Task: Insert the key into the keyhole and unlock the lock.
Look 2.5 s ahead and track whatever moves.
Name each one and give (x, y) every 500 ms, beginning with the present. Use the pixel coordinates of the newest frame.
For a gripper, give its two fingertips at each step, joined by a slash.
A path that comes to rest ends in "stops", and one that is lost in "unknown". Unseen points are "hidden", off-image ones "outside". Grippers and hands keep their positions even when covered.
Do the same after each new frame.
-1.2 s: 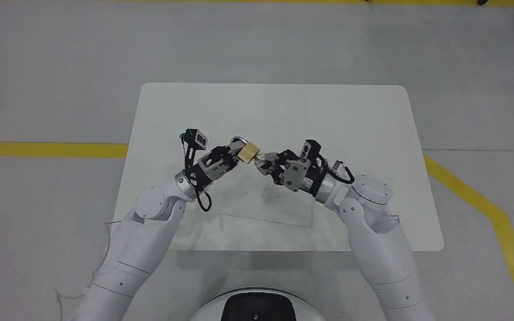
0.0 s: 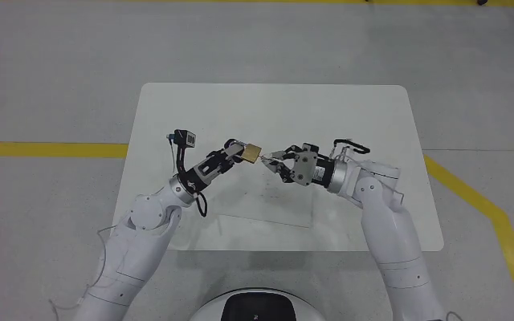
brass padlock: (247, 152) (247, 153) (255, 163) (262, 177) (263, 172) (262, 172)
small silver key: (262, 158) (261, 160) (267, 170) (268, 185) stops
robot's left gripper: (242, 143)/(242, 143) (241, 143)/(240, 143) (251, 153)/(251, 153) (259, 168)/(263, 169) (226, 160)/(256, 162) (163, 141)/(197, 144)
robot's right gripper: (262, 154)/(262, 155) (274, 133)/(266, 165) (295, 110)/(272, 166) (342, 96)/(295, 144) (342, 96)/(295, 144) (356, 97)/(310, 122)

